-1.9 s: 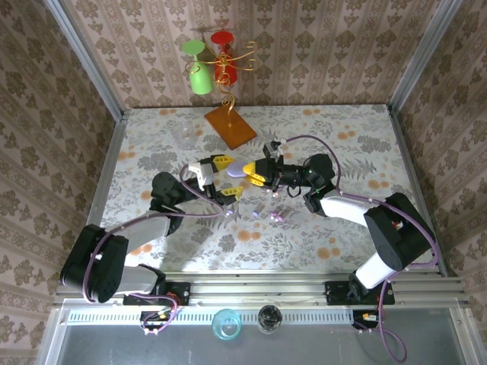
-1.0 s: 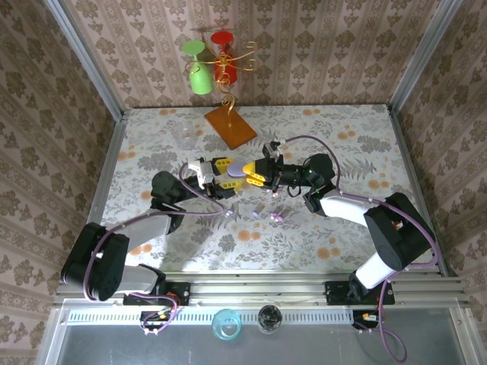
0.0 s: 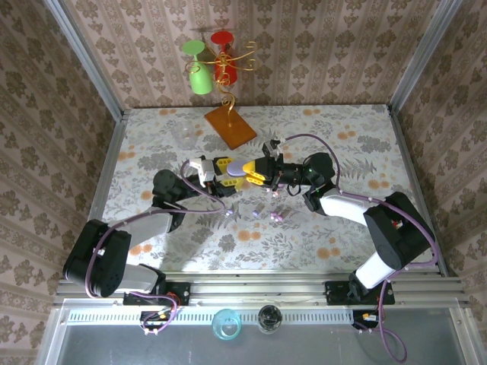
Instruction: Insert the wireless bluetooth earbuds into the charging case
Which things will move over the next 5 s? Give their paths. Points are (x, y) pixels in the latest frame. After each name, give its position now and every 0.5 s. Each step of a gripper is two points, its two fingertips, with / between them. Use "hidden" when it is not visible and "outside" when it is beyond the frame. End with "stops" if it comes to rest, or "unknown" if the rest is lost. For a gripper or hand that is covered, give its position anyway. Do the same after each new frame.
lavender charging case: (238, 168) (237, 169) (237, 169) (237, 169) (237, 173) (237, 178) (241, 188) stops
robot's left gripper: (240, 165)/(243, 178) (240, 163)/(244, 178) (240, 163)/(244, 179) (239, 163)/(243, 179) (239, 166)/(242, 176) (238, 173)/(241, 184) (244, 188)/(246, 198) (246, 190)/(247, 199) (244, 189)/(247, 198) (244, 187)/(247, 196) (247, 192)/(248, 202)
robot's right gripper: (244, 169)/(243, 172) (243, 170)/(242, 173) (243, 170)/(242, 173) (243, 170)/(243, 172) (243, 169)/(243, 172) (258, 164)/(261, 171) (253, 196)/(264, 180) (249, 197)/(262, 178) (251, 182)/(267, 166) (252, 180)/(269, 166) (249, 184)/(259, 173)

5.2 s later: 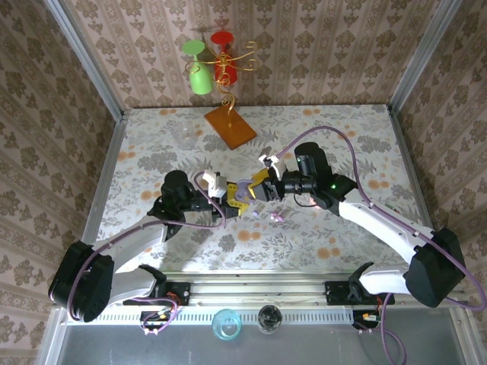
lavender charging case: (245, 191) (247, 192) (250, 189) (250, 187) (251, 186) (247, 182) (241, 177) (236, 172) (230, 171) (223, 170) (218, 169)
robot's left gripper: (247, 194)/(248, 204) (248, 191)/(248, 209) (248, 185)/(250, 205) (251, 185)/(252, 202) (251, 188)/(252, 198) (251, 187)/(252, 196) (243, 179)/(245, 187) (232, 173)/(235, 181) (220, 170)/(224, 178) stops
robot's right gripper: (249, 187)/(253, 179) (251, 186)/(252, 185) (255, 181)/(256, 180) (256, 180)/(256, 179) (255, 180)/(256, 179) (253, 185)/(259, 173) (267, 193)/(278, 179) (267, 203)/(278, 199) (248, 204)/(259, 203) (242, 207)/(251, 205) (249, 216)/(258, 214)

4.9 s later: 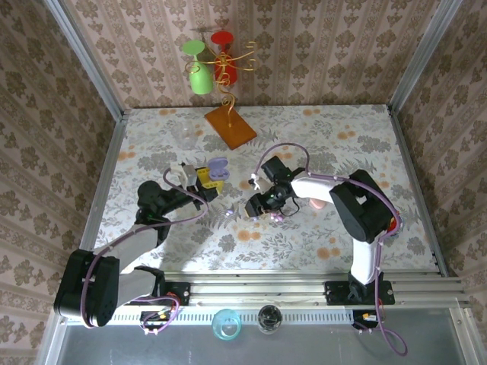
lavender charging case: (218, 169) (218, 169) (218, 170) (218, 170) (219, 171) (220, 172) (225, 173) (232, 174) (233, 175) (233, 172) (237, 175)
robot's left gripper: (218, 172)/(222, 180) (218, 173)/(222, 181) (218, 173)/(223, 181) (218, 173)/(223, 182) (219, 174)/(223, 182) (219, 175)/(224, 183) (225, 177)/(229, 185) (232, 178)/(236, 186) (233, 179)/(236, 186) (231, 176)/(235, 183) (235, 177)/(239, 184)
robot's right gripper: (248, 214)/(257, 212) (252, 223)/(260, 221) (249, 214)/(256, 212) (250, 218)/(256, 217) (251, 220)/(255, 219) (264, 202)/(268, 201) (280, 197)/(285, 196) (280, 195)/(284, 194) (291, 198)/(295, 197) (291, 198)/(295, 196) (273, 187)/(276, 185)

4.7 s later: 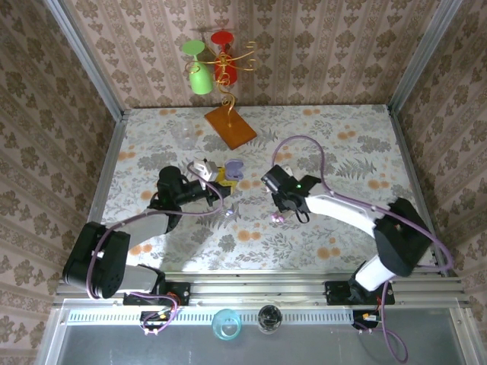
lavender charging case: (234, 170) (240, 178) (244, 182) (246, 182) (230, 169) (215, 157) (210, 155) (206, 154) (202, 154) (198, 153) (194, 152)
lavender earbud: hidden (258, 188) (253, 188) (249, 188) (233, 176) (221, 161) (216, 159) (212, 158) (208, 158) (204, 157) (200, 156)
robot's left gripper: (232, 174)/(236, 181) (238, 180)/(241, 188) (244, 186)/(246, 194) (244, 185)/(246, 193) (233, 173)/(236, 181) (215, 160)/(219, 168) (206, 158)/(212, 165) (206, 158)/(211, 165) (204, 158)/(210, 165) (197, 157)/(203, 164) (197, 157)/(203, 164)
robot's right gripper: (287, 197)/(291, 196) (261, 183)/(264, 181) (252, 183)/(255, 181) (250, 186)/(253, 184) (257, 182)/(267, 177) (244, 194)/(254, 192) (224, 220)/(234, 220) (226, 209)/(235, 209) (222, 206)/(231, 206) (227, 213)/(236, 206) (240, 210)/(250, 203)

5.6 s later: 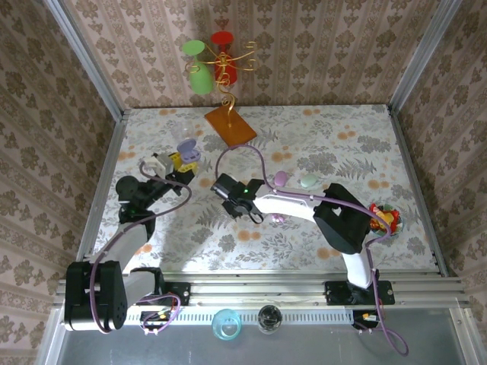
lavender charging case: (189, 151) (176, 148) (174, 147) (173, 147) (187, 151) (201, 154) (221, 163) (238, 170) stops
lavender earbud: (195, 154) (182, 151) (180, 151) (179, 151) (193, 154) (207, 158) (226, 167) (243, 174) hidden hidden hidden
robot's left gripper: (189, 155)/(195, 161) (177, 152)/(184, 157) (174, 152)/(181, 156) (174, 151)/(181, 156) (177, 153)/(184, 158) (199, 159)/(206, 165) (219, 167)/(225, 174) (236, 173)/(240, 180) (239, 174)/(243, 182) stops
robot's right gripper: (234, 206)/(244, 199) (228, 207)/(235, 200) (230, 208)/(236, 202) (232, 209)/(236, 203) (237, 208)/(239, 205) (246, 189)/(250, 188) (250, 175)/(253, 174) (242, 172)/(245, 172) (238, 172)/(241, 172) stops

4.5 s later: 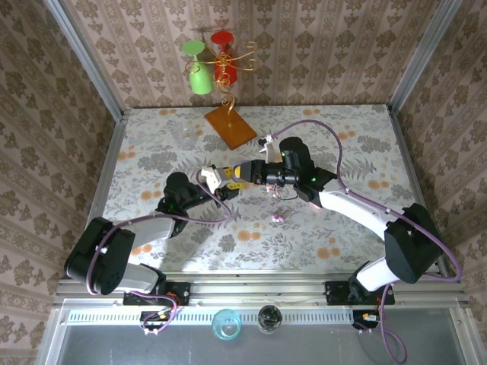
lavender charging case: (240, 171) (240, 171) (240, 171) (241, 172) (242, 175) (240, 170) (239, 166) (239, 163) (258, 168) (263, 180) (243, 192)
robot's left gripper: (239, 173)/(244, 181) (239, 173)/(244, 181) (239, 173)/(244, 181) (240, 173)/(244, 181) (240, 175)/(243, 184) (238, 167)/(242, 176) (238, 162)/(242, 171) (239, 160)/(243, 169) (229, 156)/(244, 181) (223, 168)/(239, 190) (219, 169)/(236, 190)
robot's right gripper: (236, 171)/(239, 171) (235, 171)/(239, 171) (235, 169)/(241, 170) (242, 167)/(250, 166) (240, 161)/(246, 159) (251, 163)/(262, 162) (247, 157)/(253, 164) (242, 158)/(243, 161) (259, 162)/(261, 165) (265, 176)/(269, 178) (241, 192)/(246, 194)

